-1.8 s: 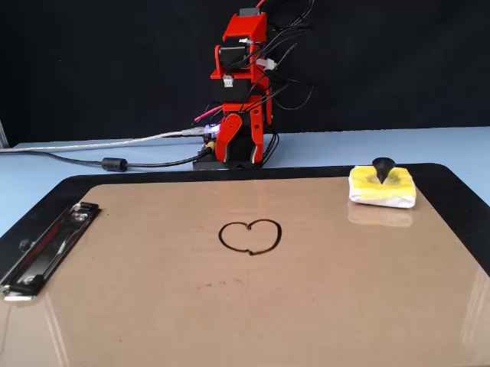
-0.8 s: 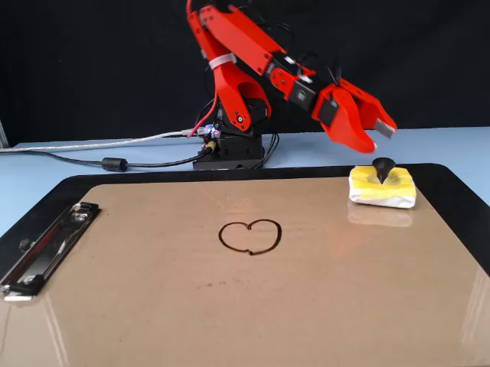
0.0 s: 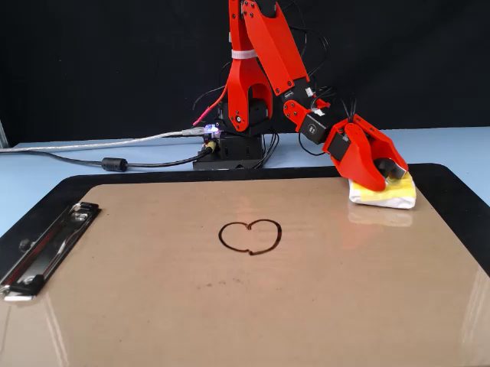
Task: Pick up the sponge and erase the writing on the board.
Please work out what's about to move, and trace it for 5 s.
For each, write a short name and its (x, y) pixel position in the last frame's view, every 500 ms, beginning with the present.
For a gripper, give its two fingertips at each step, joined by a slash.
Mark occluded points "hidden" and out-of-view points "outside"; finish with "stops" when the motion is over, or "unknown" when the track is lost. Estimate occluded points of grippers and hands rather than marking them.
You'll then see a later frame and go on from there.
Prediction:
yellow and white sponge with black knob: (382, 186) (384, 182) (309, 165) (252, 165) (242, 181) (232, 196) (233, 196) (235, 195) (236, 194) (235, 206) (234, 217)
red robot gripper: (382, 190)/(403, 177) (395, 185)/(407, 175) (308, 170)/(323, 165) (241, 171)/(257, 169) (229, 185)/(245, 184) (218, 199)/(233, 199) (220, 198)/(235, 198) (222, 198)/(236, 198) (224, 197)/(238, 197) (222, 209)/(237, 208) (220, 220)/(237, 220)

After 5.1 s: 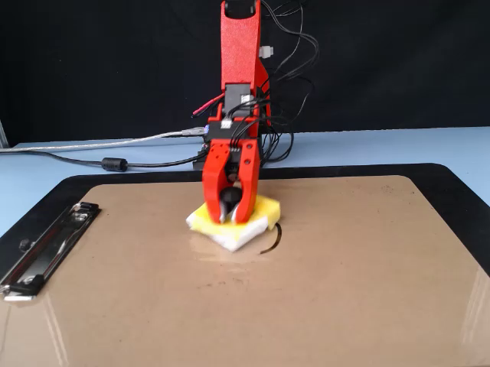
yellow and white sponge with black knob: (234, 219) (262, 213) (259, 199) (271, 227) (269, 215) (264, 193) (259, 189) (254, 191) (330, 175) (405, 180) (401, 186)
red robot gripper: (220, 222)/(237, 222) (256, 217)/(273, 216) (252, 203)/(268, 202) (265, 233)/(282, 231) (263, 220)/(280, 218) (257, 197)/(273, 194) (251, 193)/(268, 192) (246, 195)/(262, 194) (335, 178)/(348, 172) (423, 182)/(435, 172) (400, 156)/(423, 144)

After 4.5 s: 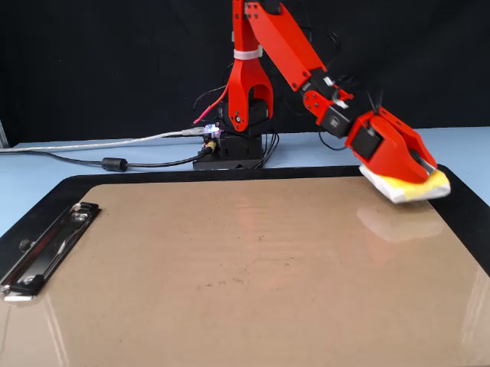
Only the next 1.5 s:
red robot gripper: (423, 182)/(435, 172) (400, 156)/(423, 144) (285, 149)/(319, 144) (216, 157)/(252, 158)

